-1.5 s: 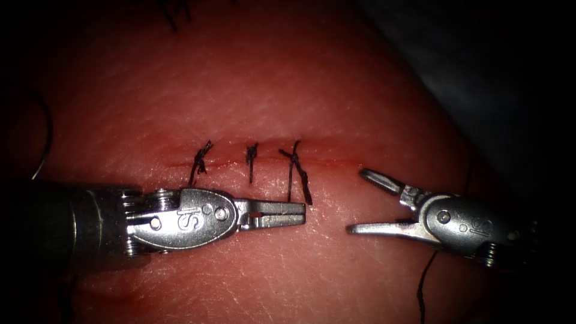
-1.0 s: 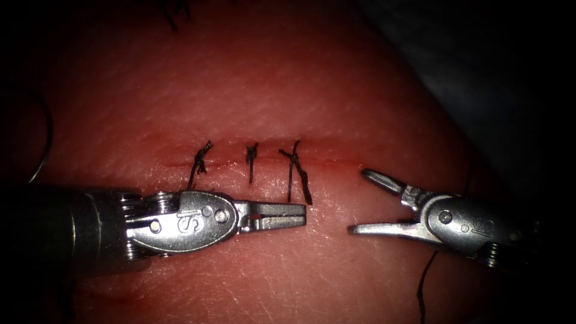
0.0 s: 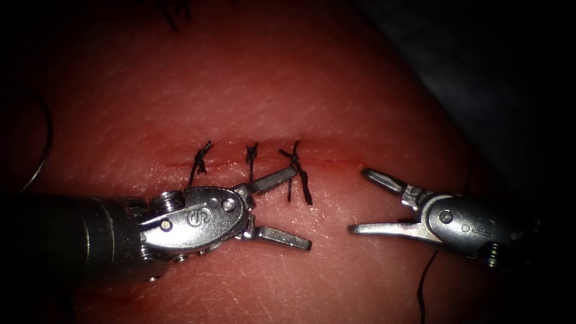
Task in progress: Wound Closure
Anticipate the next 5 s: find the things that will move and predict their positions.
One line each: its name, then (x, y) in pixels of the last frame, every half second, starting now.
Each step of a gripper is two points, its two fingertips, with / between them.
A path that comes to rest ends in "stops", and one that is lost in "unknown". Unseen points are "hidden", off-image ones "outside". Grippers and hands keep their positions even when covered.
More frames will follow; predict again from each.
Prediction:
black suture thread piece: (306, 192) (306, 192) (306, 192) (296, 180) (293, 177) (293, 183) (292, 191) (292, 194) (294, 199) (297, 204) (294, 207)
left gripper: (296, 170)/(311, 246) (310, 172)/(321, 232) (323, 175)/(332, 219) (319, 173)/(322, 190) (318, 173)/(319, 184) (317, 180)/(317, 192) (316, 189)/(316, 202) (315, 192)/(315, 206) (319, 198)/(319, 210) (322, 204)/(323, 215) (320, 207)/(320, 219)
right gripper: (362, 172)/(348, 229) (362, 172)/(348, 229) (362, 172)/(348, 229) (360, 174)/(347, 232) (339, 175)/(332, 234) (321, 165)/(316, 224) (305, 152)/(300, 212) (271, 155)/(269, 213) (254, 149)/(253, 205) (248, 142)/(245, 197) (245, 138)/(241, 192)

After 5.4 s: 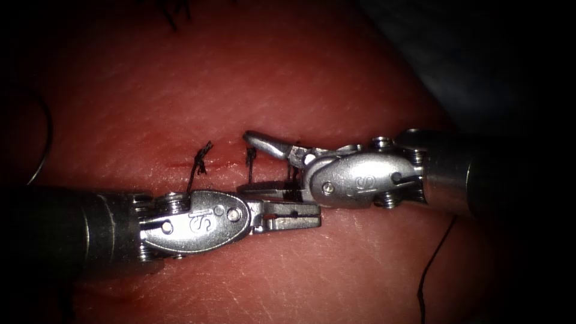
black suture thread piece: (295, 210) (292, 212) (293, 216) (303, 231) (325, 263) (348, 295) (334, 301) (312, 299) (288, 296) (263, 292) (239, 287)
left gripper: (320, 210)/(320, 221) (319, 213)/(320, 225) (317, 218)/(318, 230) (326, 233)/(326, 245) (347, 263)/(348, 275) (369, 293)/(370, 305) (344, 295)/(345, 316) (308, 289)/(307, 322) (277, 263)/(278, 319) (249, 223)/(255, 310) (221, 184)/(231, 301)
right gripper: (245, 136)/(238, 190) (234, 162)/(233, 172) (250, 147)/(244, 187) (283, 136)/(274, 194) (343, 129)/(331, 188) (402, 123)/(387, 182) (410, 121)/(395, 181) (405, 121)/(391, 181) (402, 122)/(387, 181) (400, 122)/(385, 181) (398, 122)/(383, 182)

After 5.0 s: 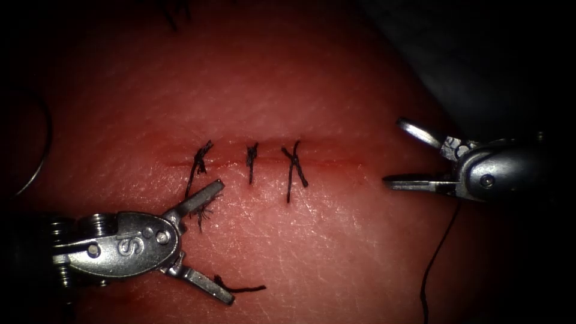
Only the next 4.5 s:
black suture thread piece: (239, 287) (326, 303) (331, 291) (308, 293) (315, 289) (318, 288) stops
left gripper: (221, 184)/(231, 301) (334, 181)/(347, 310) (349, 196)/(356, 305) (303, 215)/(306, 303) (261, 223)/(264, 318) (229, 191)/(234, 303) (196, 150)/(210, 265) (147, 136)/(184, 223) (76, 132)/(137, 219) (24, 137)/(99, 222)
right gripper: (398, 122)/(383, 182) (392, 121)/(376, 181) (413, 122)/(397, 182) (418, 124)/(400, 183) (412, 124)/(395, 183) (409, 126)/(392, 185) (405, 129)/(388, 188) (399, 135)/(383, 194) stops

